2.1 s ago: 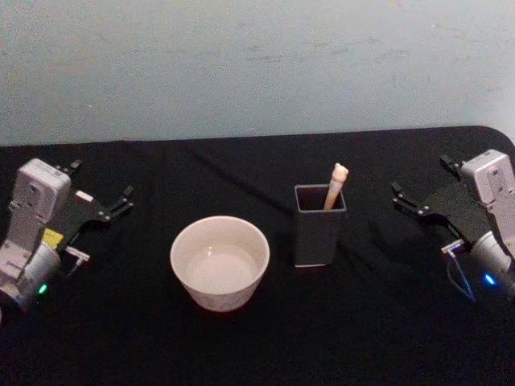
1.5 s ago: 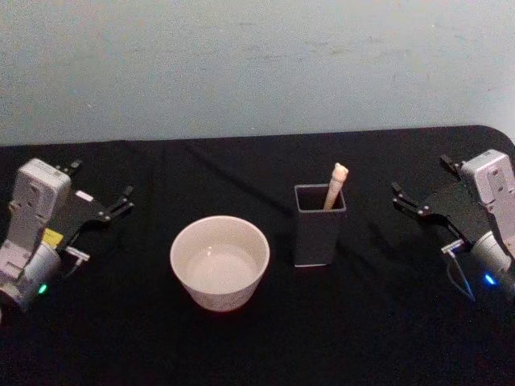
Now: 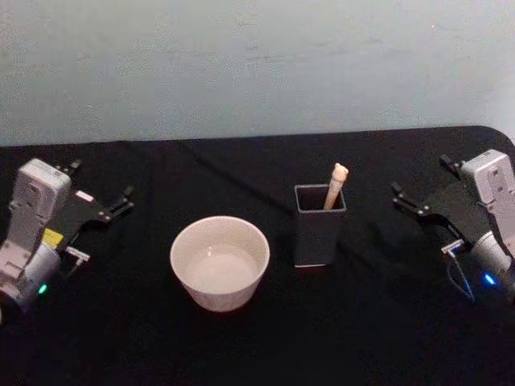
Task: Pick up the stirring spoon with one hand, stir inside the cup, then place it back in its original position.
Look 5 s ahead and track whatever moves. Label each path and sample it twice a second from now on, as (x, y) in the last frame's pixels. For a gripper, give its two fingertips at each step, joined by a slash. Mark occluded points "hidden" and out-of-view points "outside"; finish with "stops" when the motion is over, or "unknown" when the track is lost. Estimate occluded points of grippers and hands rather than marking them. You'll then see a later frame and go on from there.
metal spoon with cream handle: (327, 209) (327, 209) (327, 209) (327, 209) (327, 209) (327, 209) (327, 209) (327, 209) (327, 209) (326, 196) (329, 162)
robot's right gripper: (398, 187)/(444, 161) (398, 187)/(444, 161) (393, 185)/(439, 160) (370, 193)/(411, 169) (336, 196)/(373, 172) (316, 187)/(353, 165) (317, 186)/(353, 165) (325, 181)/(345, 168) (332, 178)/(341, 173) (330, 166)/(338, 161) (345, 121)/(354, 114)

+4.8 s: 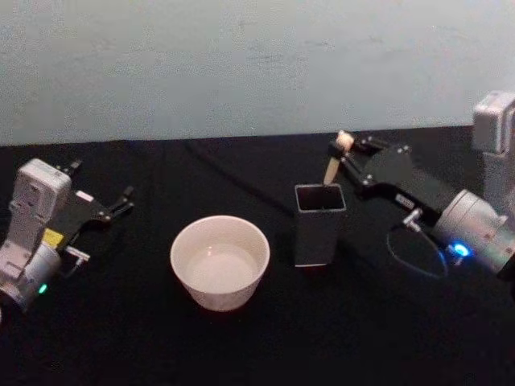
metal spoon with cream handle: (327, 179) (333, 135) (290, 157) (254, 188) (233, 222) (223, 232) (234, 230) (245, 237) (224, 253) (222, 231) (238, 227)
robot's right gripper: (336, 144)/(345, 138) (347, 98)/(357, 91) (304, 109)/(313, 100) (253, 163)/(261, 153) (233, 197)/(239, 186) (221, 207)/(227, 197) (229, 204)/(236, 194) (246, 210)/(252, 200) (224, 227)/(231, 216) (221, 204)/(228, 194) (235, 201)/(242, 191)

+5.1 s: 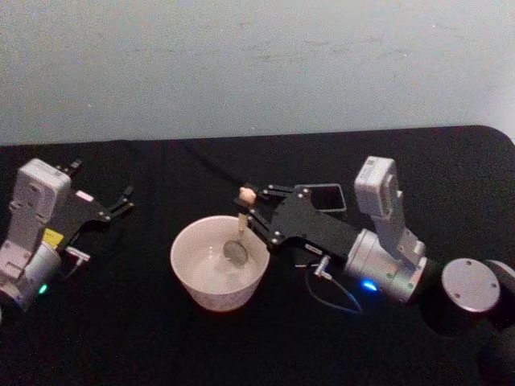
metal spoon with cream handle: (241, 227) (238, 253) (214, 248) (224, 246) (235, 244) (238, 243) (213, 247) (221, 223) (228, 231) (233, 248) (227, 245)
robot's right gripper: (240, 201)/(247, 191) (239, 228)/(245, 217) (212, 222)/(219, 211) (224, 198)/(231, 188) (237, 196)/(244, 186) (238, 226)/(244, 215) (210, 229)/(216, 217) (220, 192)/(228, 183) (231, 192)/(238, 183) (241, 217)/(247, 206) (216, 229)/(223, 217)

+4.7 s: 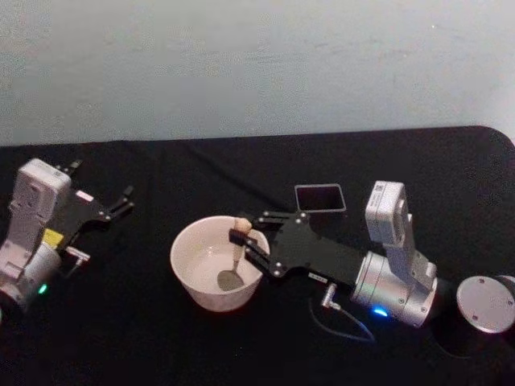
metal spoon with cream handle: (235, 255) (222, 239) (218, 227) (227, 220) (238, 191) (265, 150) (303, 140) (333, 153) (328, 176) (324, 199) (323, 213)
robot's right gripper: (235, 232)/(241, 220) (207, 223)/(214, 212) (220, 194)/(228, 184) (226, 193)/(234, 183) (237, 168)/(245, 158) (267, 118)/(275, 107) (324, 97)/(333, 87) (342, 123)/(350, 114) (332, 147)/(340, 139) (328, 169)/(337, 162) (326, 185)/(334, 179)

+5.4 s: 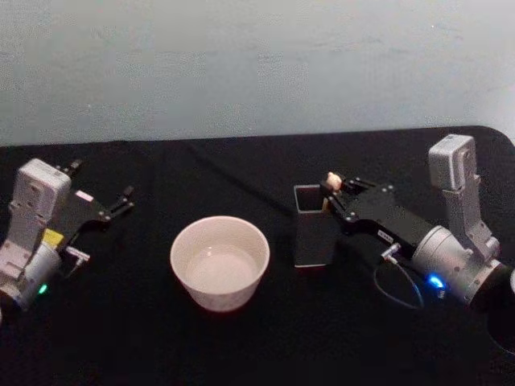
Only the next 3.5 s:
robot's right gripper: (326, 187)/(335, 181) (321, 190)/(337, 179) (312, 196)/(346, 172) (321, 166)/(362, 140) (374, 151)/(421, 133) (362, 203)/(405, 183) stops

